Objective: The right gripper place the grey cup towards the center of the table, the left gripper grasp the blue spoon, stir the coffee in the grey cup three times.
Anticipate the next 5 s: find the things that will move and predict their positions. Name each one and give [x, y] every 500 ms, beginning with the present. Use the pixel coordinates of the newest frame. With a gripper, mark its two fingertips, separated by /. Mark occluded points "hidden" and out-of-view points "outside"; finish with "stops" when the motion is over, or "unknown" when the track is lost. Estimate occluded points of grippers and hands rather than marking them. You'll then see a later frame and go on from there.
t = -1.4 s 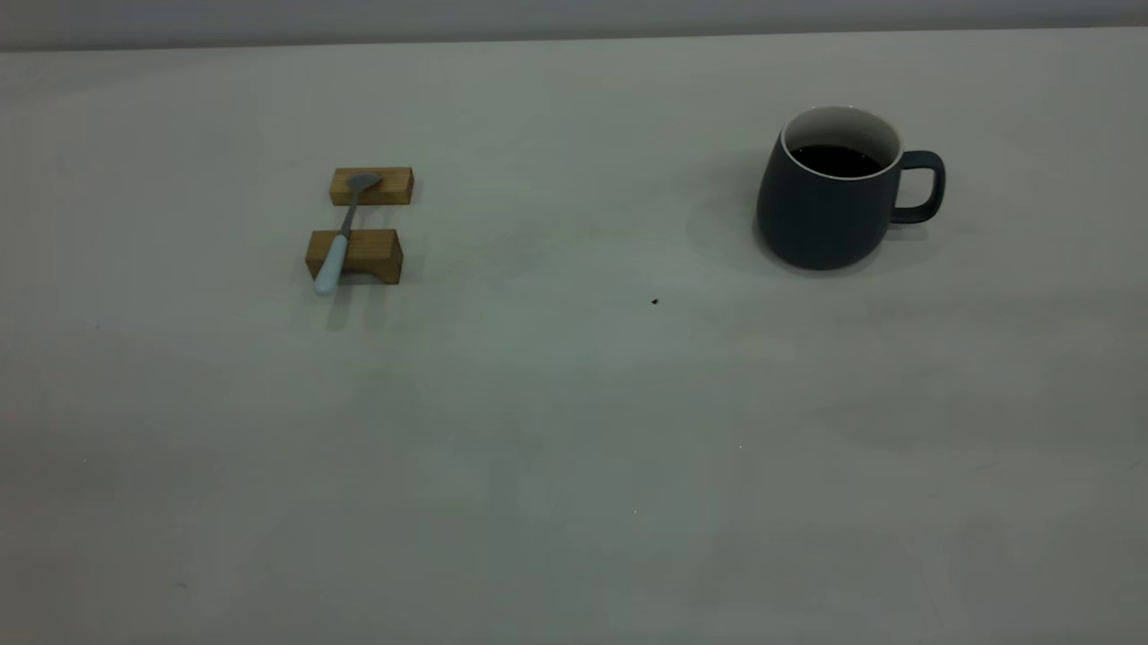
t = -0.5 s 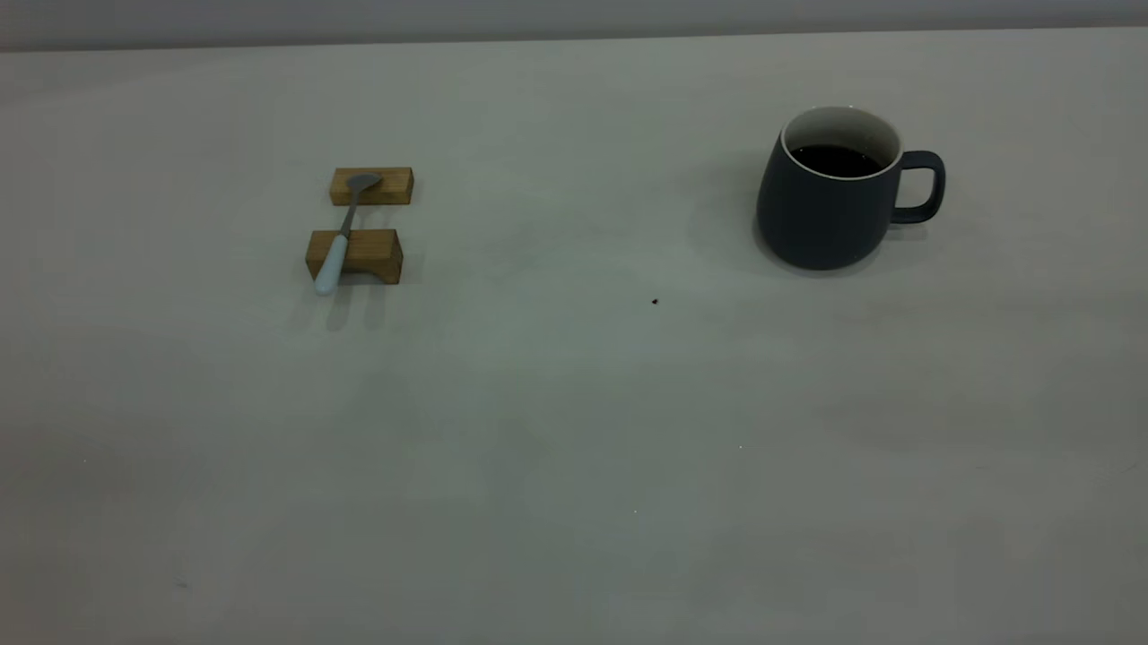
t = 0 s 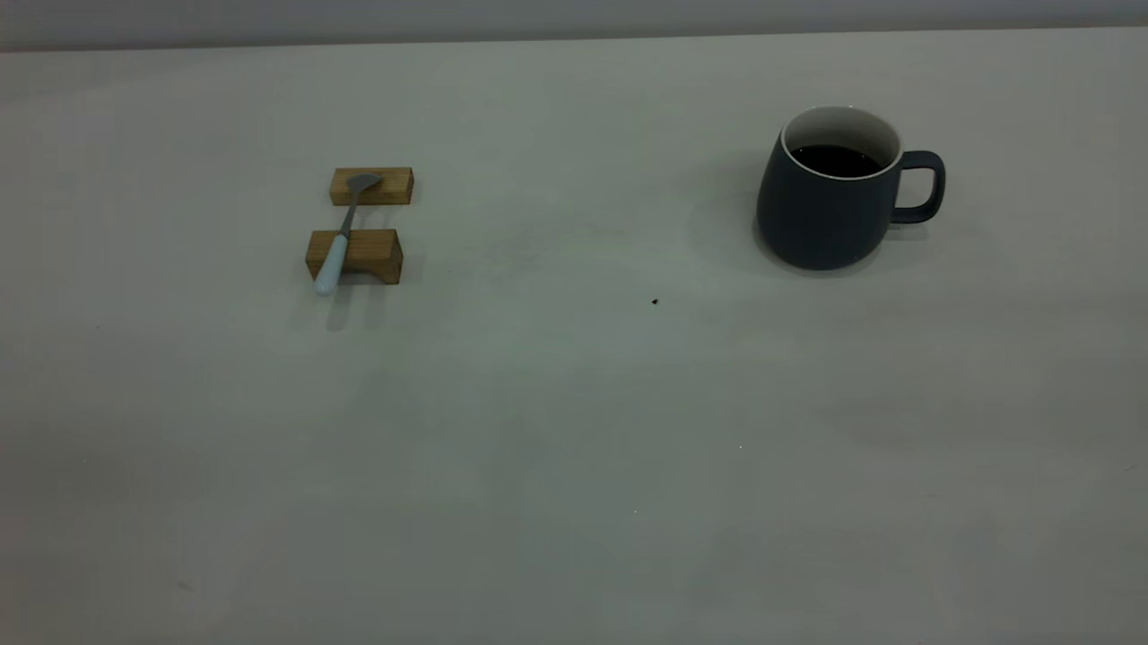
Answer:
dark grey coffee cup: [845, 188] [845, 188] [845, 188] [845, 188] [845, 188] [845, 188] [828, 189] [720, 194] [636, 201] [608, 204] [608, 204]
robot's right gripper: outside outside outside outside [998, 137]/[1023, 75] [949, 180]/[950, 119] [903, 218]/[904, 160] [795, 242]/[795, 184] [667, 239]/[667, 181] [682, 188]/[696, 138] [969, 171]/[1044, 157]

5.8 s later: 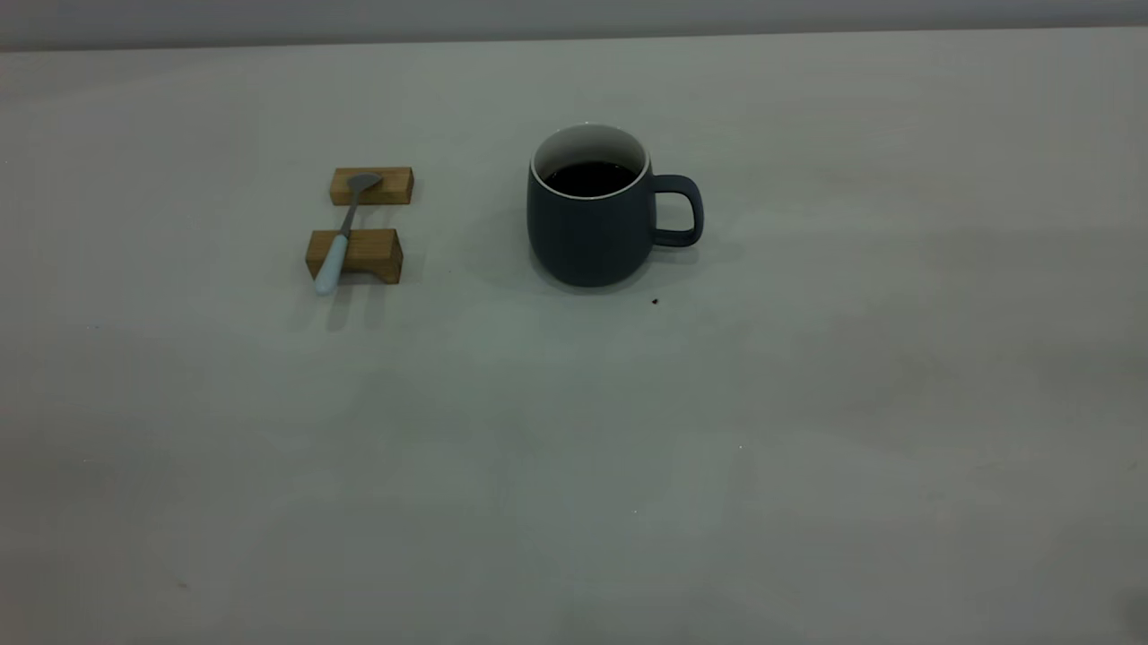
robot's left gripper: outside outside outside outside outside outside [47, 160]/[146, 143] [254, 228]/[335, 216] [274, 259]/[351, 250] [292, 282]/[366, 272] [307, 288]/[371, 281]

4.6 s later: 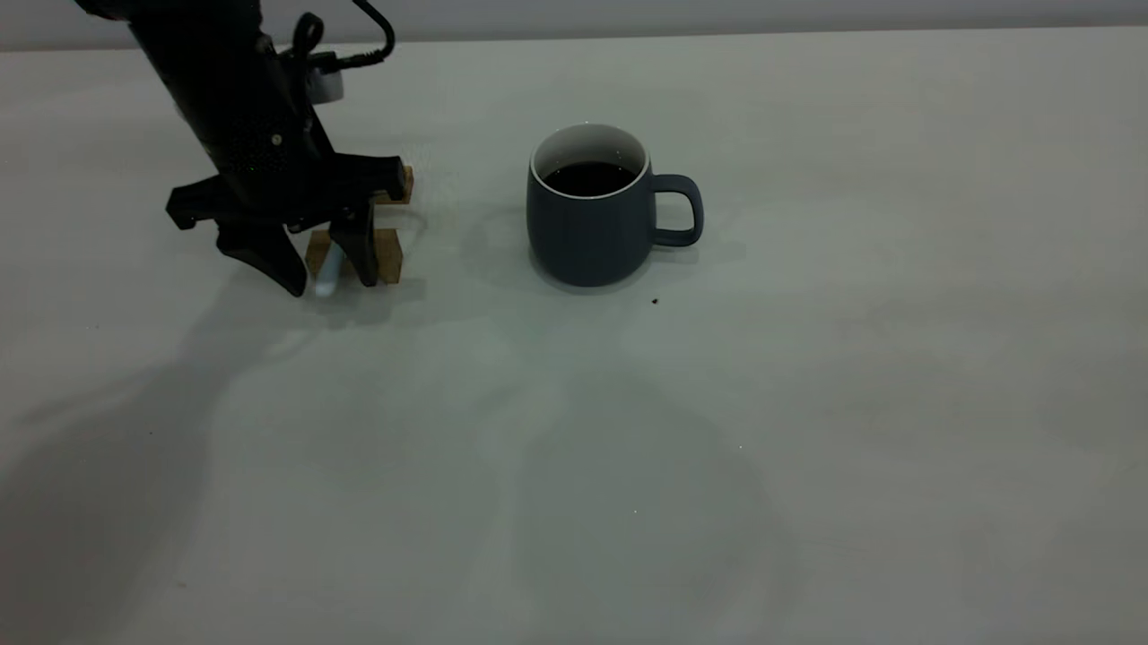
blue-handled spoon: [344, 235] [344, 233] [325, 179] hidden hidden hidden [582, 52] [582, 86] [581, 118] [616, 128] [594, 142]
robot's left gripper: [301, 283]/[373, 274] [311, 288]/[367, 281] [310, 275]/[330, 272] [426, 72]/[443, 56] outside outside outside [611, 18]/[606, 12] [615, 73]/[611, 66] [662, 50]/[657, 42] [642, 102]/[640, 93]

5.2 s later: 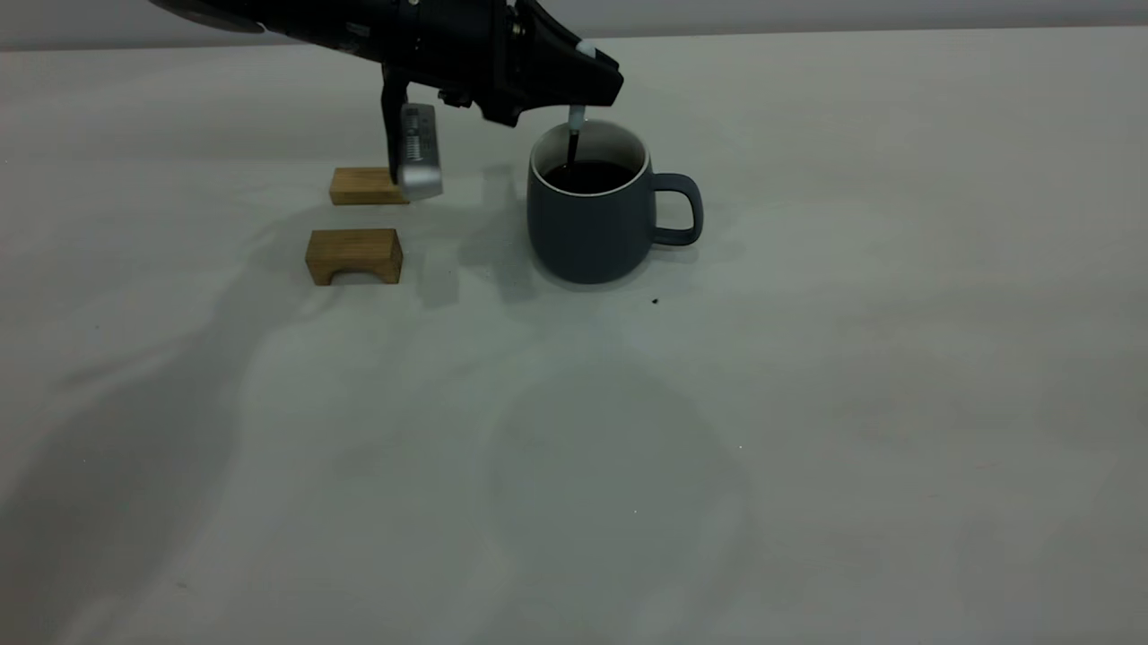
blue-handled spoon: [572, 149] [576, 149] [579, 149] [624, 158] stops
robot's left gripper: [616, 89]/[614, 81] [663, 95]/[661, 86] [619, 90]/[616, 84] [668, 111]/[665, 104] [604, 104]/[601, 97] [611, 134]/[606, 121] [593, 118]/[589, 94] [494, 20]/outside outside outside outside

